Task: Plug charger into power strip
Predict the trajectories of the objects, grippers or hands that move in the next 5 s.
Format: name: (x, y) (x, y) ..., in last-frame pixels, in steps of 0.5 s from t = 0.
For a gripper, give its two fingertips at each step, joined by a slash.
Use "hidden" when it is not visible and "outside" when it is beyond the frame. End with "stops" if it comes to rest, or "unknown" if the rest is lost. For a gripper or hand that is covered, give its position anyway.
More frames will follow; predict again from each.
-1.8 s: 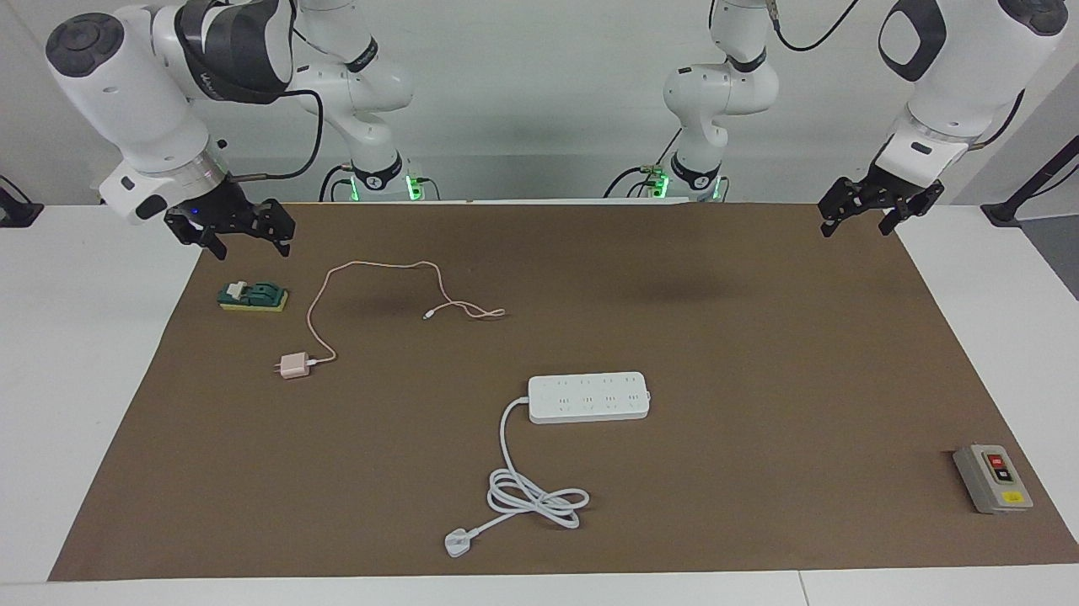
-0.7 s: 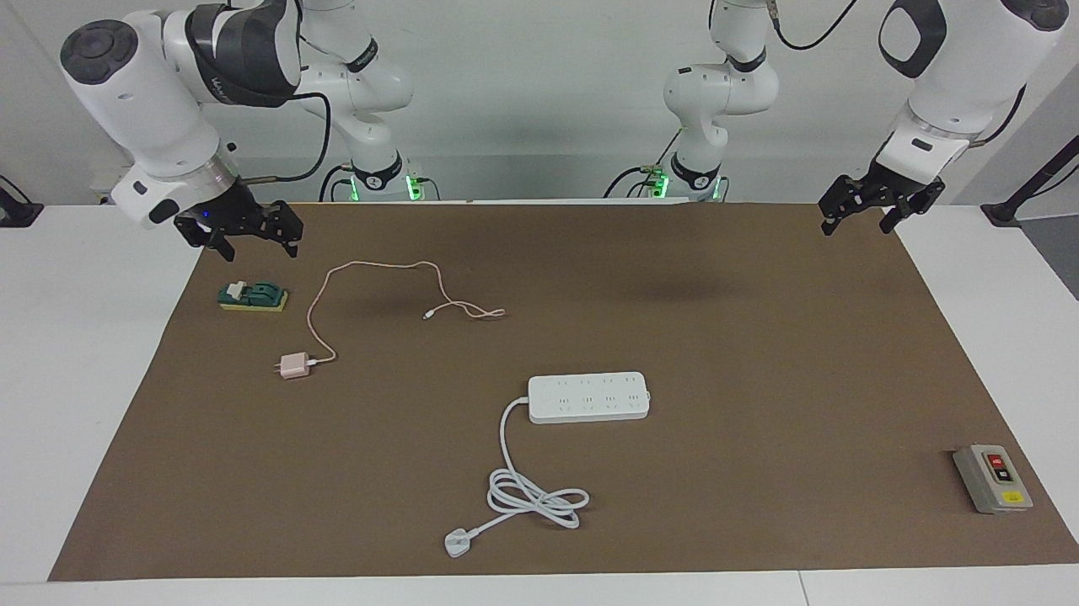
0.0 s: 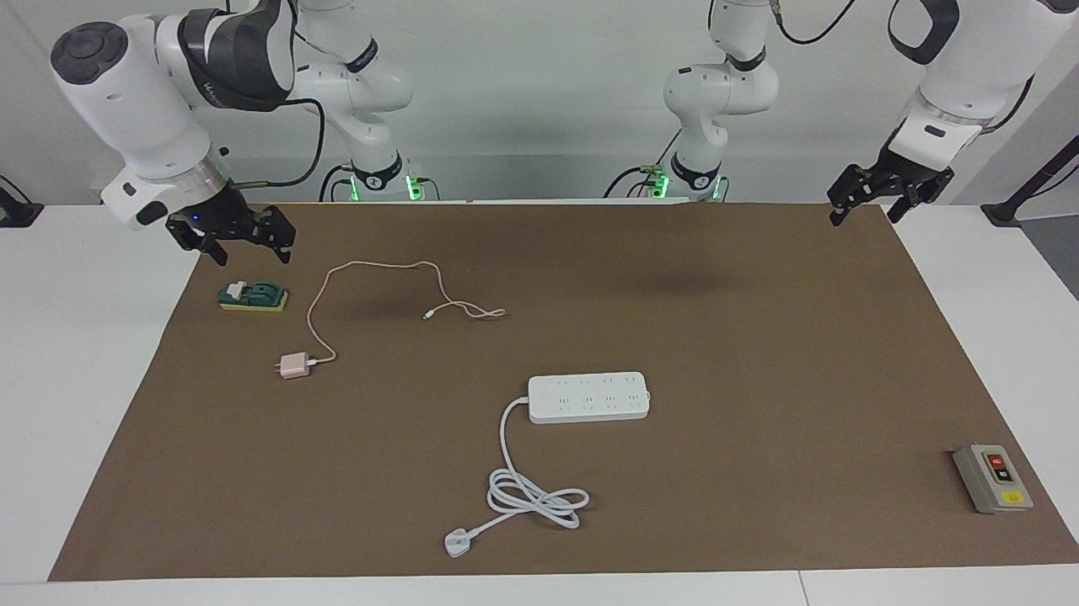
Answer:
robot's left gripper: (838, 220)/(891, 217) (831, 219)/(885, 216) (836, 217)/(889, 214) (837, 213)/(890, 210) (820, 210)/(871, 213) (771, 206)/(805, 222) (723, 188)/(731, 218) (695, 169)/(696, 207) (654, 215)/(645, 255) (613, 256)/(603, 297) (590, 278)/(583, 317)
robot's right gripper: (226, 260)/(284, 258) (228, 255)/(282, 259) (246, 252)/(279, 274) (256, 278)/(259, 314) (253, 282)/(248, 322) (250, 288)/(243, 329) (244, 311)/(235, 354) (255, 314)/(247, 358) (270, 323)/(268, 366) (291, 336)/(290, 377) (299, 338)/(297, 377)

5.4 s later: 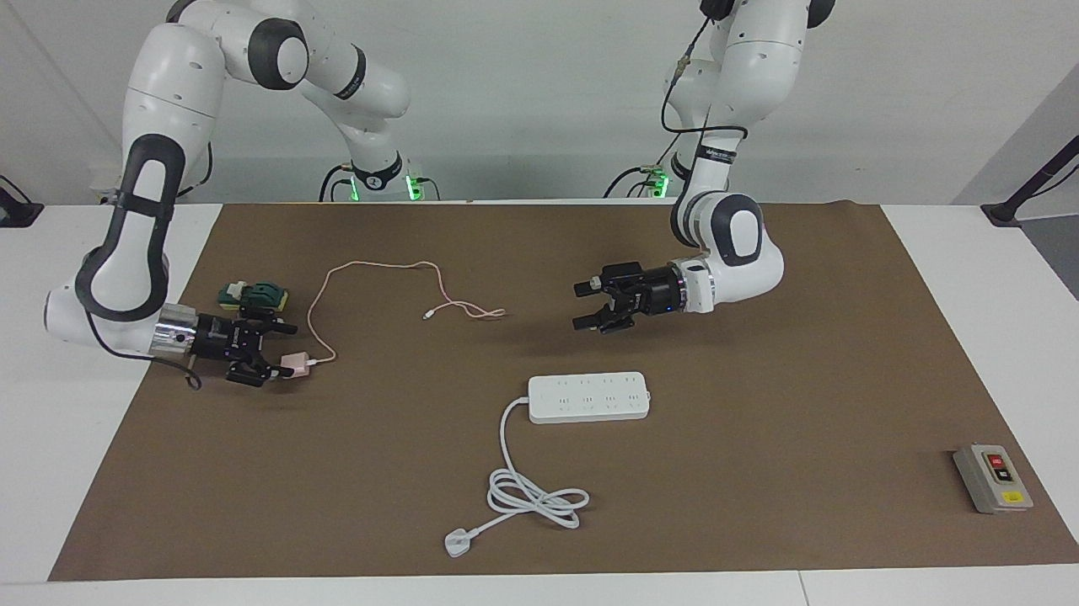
pink charger with cable: (295, 365) (295, 365) (295, 365) (295, 365) (295, 365) (295, 362) (304, 356) (349, 337) (419, 324) (484, 321) (511, 310)
robot's left gripper: (580, 292)/(577, 324) (567, 289)/(566, 318) (553, 281)/(551, 311) (549, 280)/(547, 310) (549, 282)/(548, 312) stops
robot's right gripper: (296, 332)/(293, 372) (292, 338)/(292, 375) (292, 342)/(291, 380) (292, 343)/(292, 380) (293, 344)/(293, 381) (297, 353)/(297, 371) (301, 351)/(300, 372) (348, 326)/(347, 351) (425, 309)/(425, 334) (496, 311)/(494, 336) (521, 286)/(521, 311)

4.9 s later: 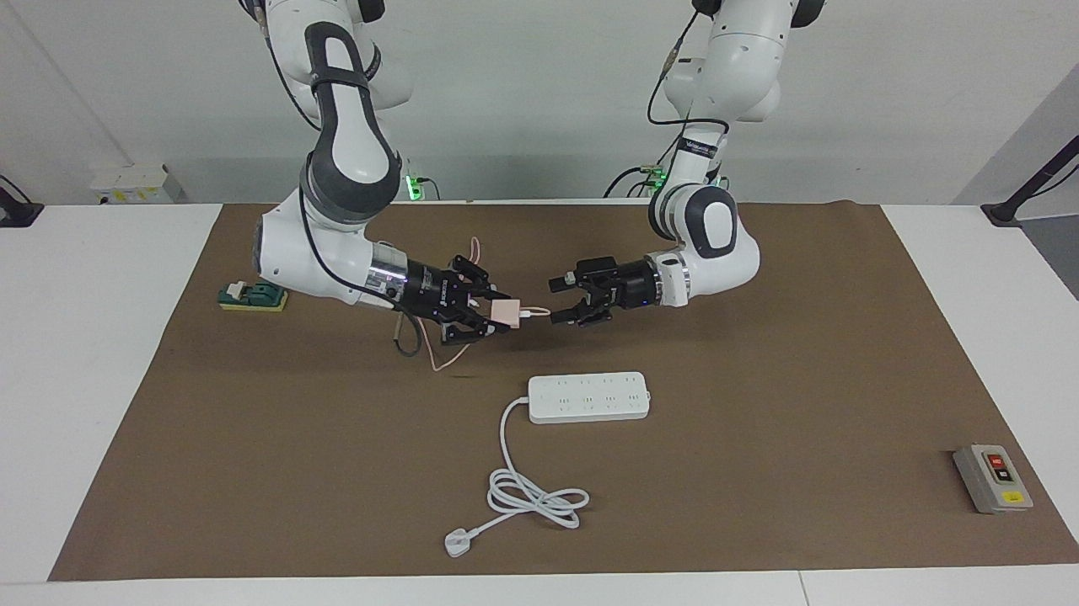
pink charger with cable: (506, 313) (539, 294) stops
robot's right gripper: (517, 291)/(516, 316) (541, 281)/(540, 305) (543, 286)/(542, 309) stops

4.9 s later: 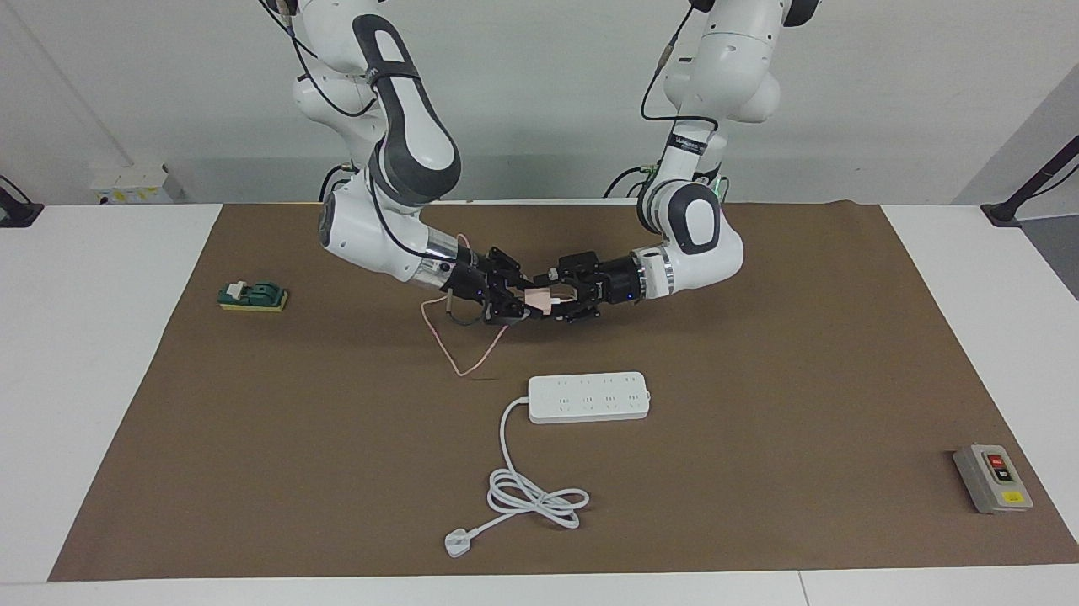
pink charger with cable: (538, 300) (538, 301) (538, 301) (538, 301) (540, 301) (570, 314) (601, 325) (634, 339) (669, 342) (706, 327) (784, 268)
robot's left gripper: (538, 284)/(542, 315) (535, 295)/(537, 310) (535, 297)/(537, 309) (534, 295)/(536, 307) (536, 295)/(538, 307) (564, 308)/(567, 320) (597, 320)/(603, 332) (629, 338)/(638, 348) (671, 336)/(683, 347) (709, 309)/(723, 320) (774, 256)/(791, 260)
robot's right gripper: (537, 292)/(539, 313) (536, 292)/(538, 313) (536, 292)/(538, 313) (534, 287)/(536, 318) (528, 282)/(533, 322) (495, 285)/(510, 319) (433, 289)/(463, 311) (348, 283)/(379, 305) (294, 284)/(343, 291) (254, 244)/(309, 248) (220, 261)/(276, 263)

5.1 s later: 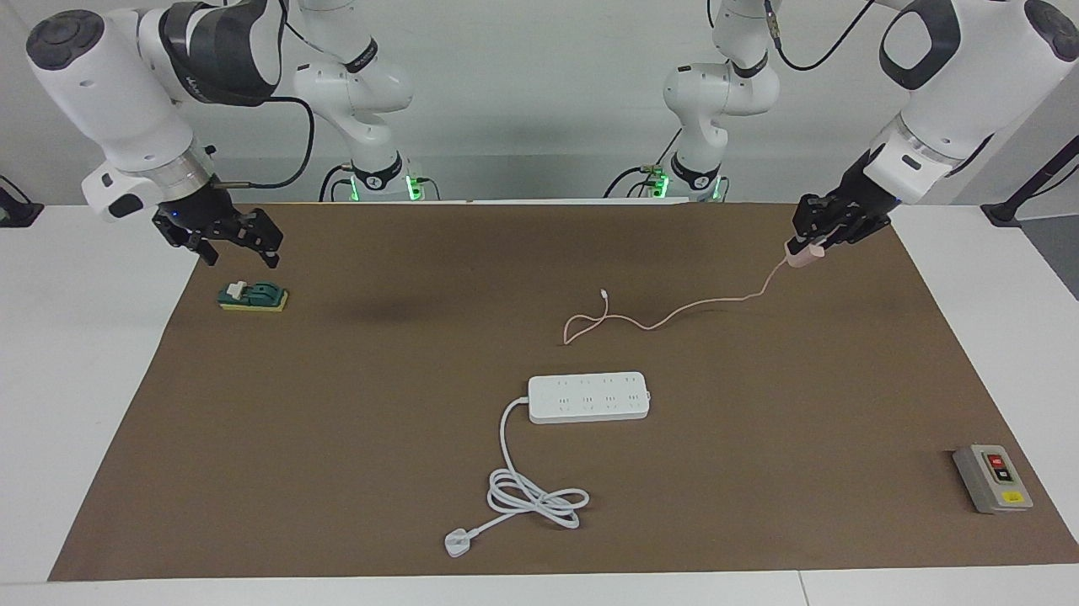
pink charger with cable: (804, 253) (829, 238) (848, 239) (863, 243) (892, 253) (916, 252) (947, 256) (884, 282) (792, 289) (735, 299) (715, 317)
robot's left gripper: (792, 250)/(809, 253) (824, 234)/(841, 233) (840, 238)/(855, 234) (852, 238)/(865, 229) (885, 262)/(892, 251) (930, 242)/(938, 230) (977, 276)/(969, 265) (900, 292)/(889, 279) (780, 291)/(773, 277) (741, 311)/(736, 295) (721, 328)/(716, 312)

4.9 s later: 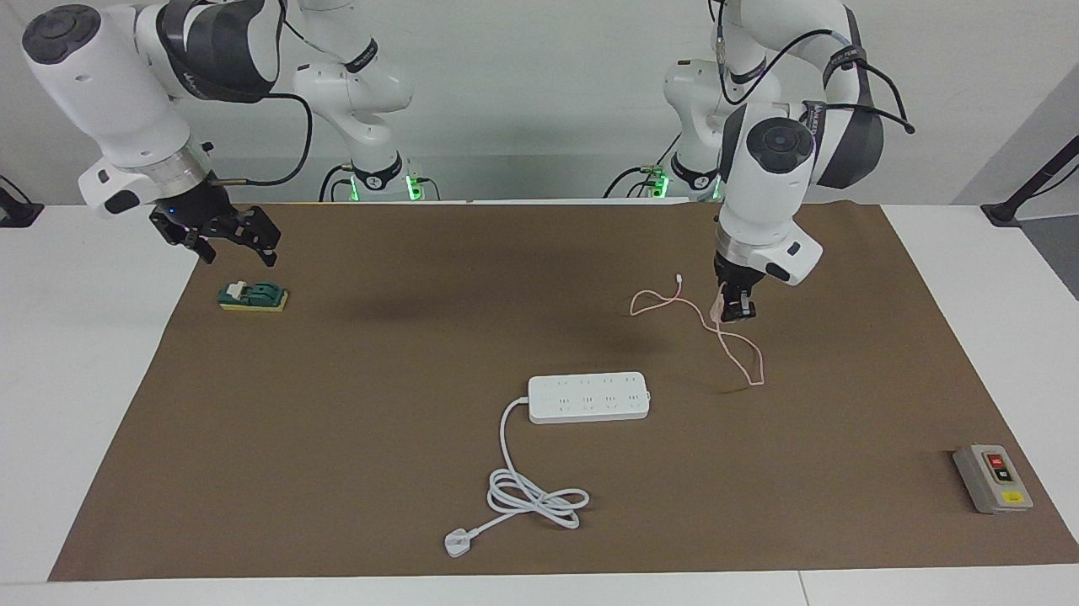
pink charger with cable: (722, 308) (698, 340) (679, 363) (657, 386) (644, 388) (634, 388) stops
robot's left gripper: (725, 320)/(721, 304) (706, 345)/(702, 328) (670, 376)/(667, 359) (661, 387)/(658, 369) (637, 389)/(635, 372) (634, 382)/(633, 366) (635, 380)/(634, 363) (634, 381)/(633, 365) (634, 381)/(632, 365) (627, 386)/(625, 371) (627, 386)/(625, 371)

